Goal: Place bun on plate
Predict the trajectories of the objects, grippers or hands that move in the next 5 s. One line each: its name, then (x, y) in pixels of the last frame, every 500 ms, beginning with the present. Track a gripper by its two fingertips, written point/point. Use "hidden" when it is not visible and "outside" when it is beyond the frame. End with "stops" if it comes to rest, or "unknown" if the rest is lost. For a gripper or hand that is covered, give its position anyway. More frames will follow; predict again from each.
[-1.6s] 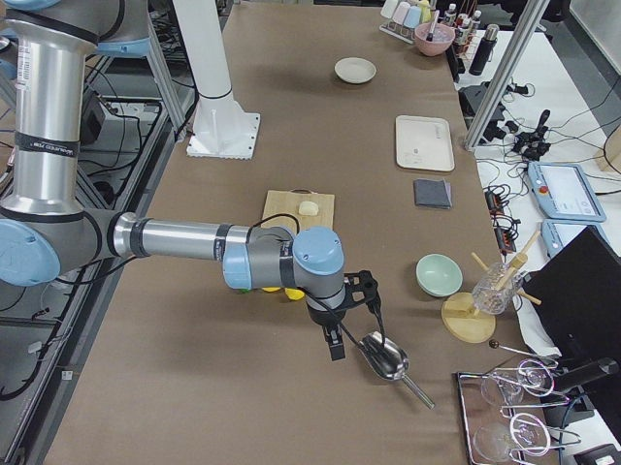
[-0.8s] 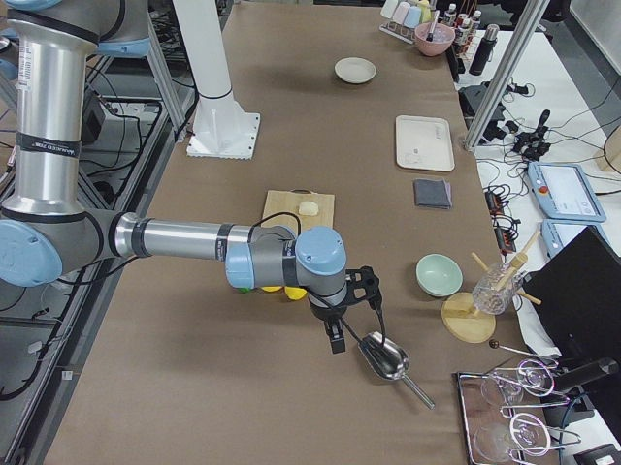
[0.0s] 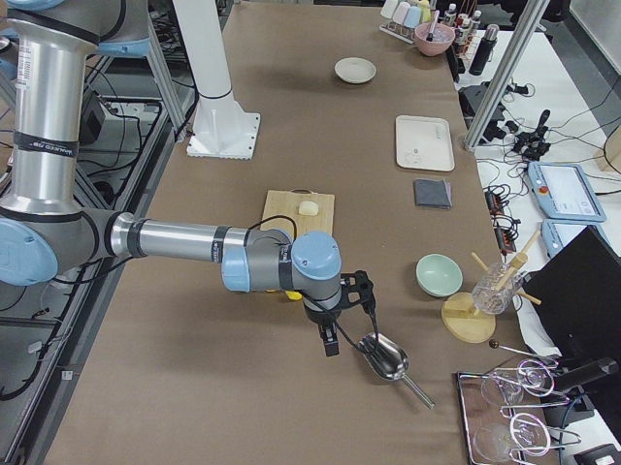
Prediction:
round cream plate: (355, 70) (355, 70) (355, 70) (355, 70) (355, 70) (355, 71) (346, 90) (338, 110) (332, 121) (327, 128) (323, 135)
left gripper: (333, 356)/(331, 349) (331, 353)/(329, 346) (328, 350)/(327, 343) (329, 348)/(328, 342) (330, 347)/(329, 340) (330, 342)/(329, 335) (328, 301)/(328, 294) (327, 260)/(326, 253) (325, 238)/(325, 230) (323, 228)/(323, 219) (320, 217)/(321, 208)
right gripper: outside outside (343, 26)/(343, 22) (347, 40)/(347, 36) (352, 57)/(352, 53) (354, 65)/(354, 61) (346, 82)/(346, 78) (339, 98)/(339, 94) (333, 109)/(333, 105) (328, 115)/(328, 111) (323, 121)/(323, 117)

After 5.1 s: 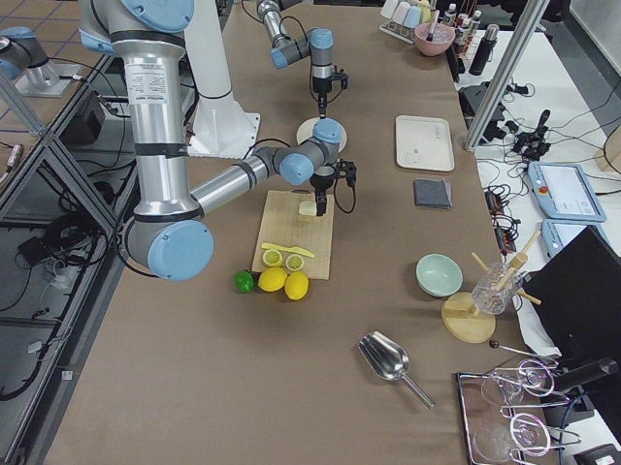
pale bun: (309, 208) (309, 208) (309, 208) (314, 194) (324, 167) (330, 148) (327, 144) (323, 140) stops
left gripper: (320, 216)/(321, 206) (316, 215)/(317, 206) (312, 214)/(313, 205) (316, 198)/(317, 190) (326, 171)/(327, 163) (332, 151)/(333, 144) (329, 146)/(329, 139) (325, 141)/(325, 135) (329, 141)/(329, 135) (337, 144)/(337, 138) (348, 197)/(347, 190)
right gripper: (322, 122)/(322, 118) (323, 122)/(323, 118) (324, 122)/(324, 117) (326, 111)/(326, 107) (328, 92)/(328, 87) (330, 77)/(330, 72) (333, 73)/(333, 68) (336, 69)/(336, 64) (338, 64)/(338, 59) (340, 57)/(340, 52) outside

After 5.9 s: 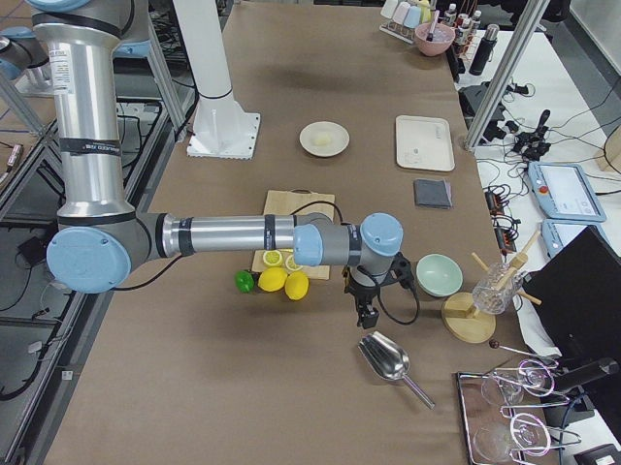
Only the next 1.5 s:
left gripper: (369, 328)/(367, 321) (367, 339)/(365, 331) (366, 346)/(364, 338) (367, 346)/(365, 338)

